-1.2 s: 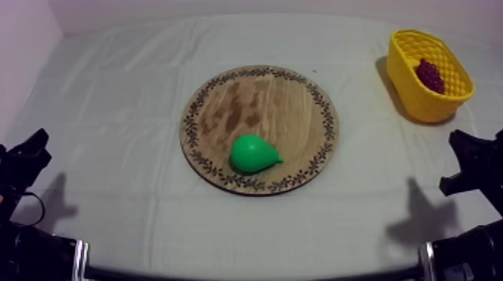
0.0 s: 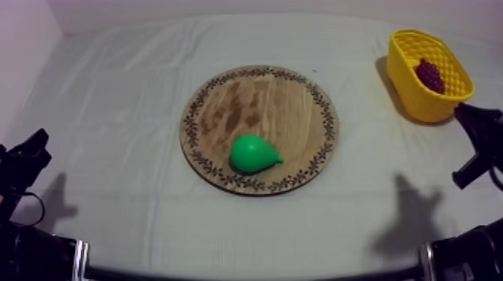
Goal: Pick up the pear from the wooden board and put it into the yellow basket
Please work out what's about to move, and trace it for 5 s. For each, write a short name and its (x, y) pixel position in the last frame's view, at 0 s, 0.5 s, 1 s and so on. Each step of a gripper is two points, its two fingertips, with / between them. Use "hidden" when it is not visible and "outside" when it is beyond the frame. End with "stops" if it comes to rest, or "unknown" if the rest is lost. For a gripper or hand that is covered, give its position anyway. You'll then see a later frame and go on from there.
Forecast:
green toy pear: (254, 154) (254, 154) (254, 154) (254, 154) (254, 154) (254, 154) (254, 154) (254, 154) (254, 154) (261, 129) (273, 88)
robot's right gripper: (461, 113)/(462, 112) (453, 58)/(453, 58) (378, 28)/(378, 27) (296, 58)/(296, 57) (268, 97)/(268, 96) (257, 109)/(261, 92) (257, 136)/(269, 78) (254, 149)/(266, 96) (257, 164)/(268, 116) (254, 174)/(261, 130) (251, 159)/(258, 127)

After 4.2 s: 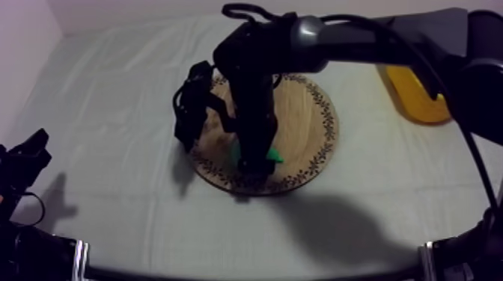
green toy pear: (254, 154) (266, 113) (278, 71) (302, 20) hidden (450, 24) (441, 51) (430, 78) (424, 87) stops
robot's right gripper: (258, 170)/(268, 123) (252, 169)/(258, 136) (255, 135)/(262, 103) (294, 35)/(311, 6) outside (430, 10)/(457, 7) (426, 54)/(453, 53) (418, 55)/(455, 52) (442, 46)/(482, 46) (466, 70)/(501, 69) (467, 119)/(486, 115)

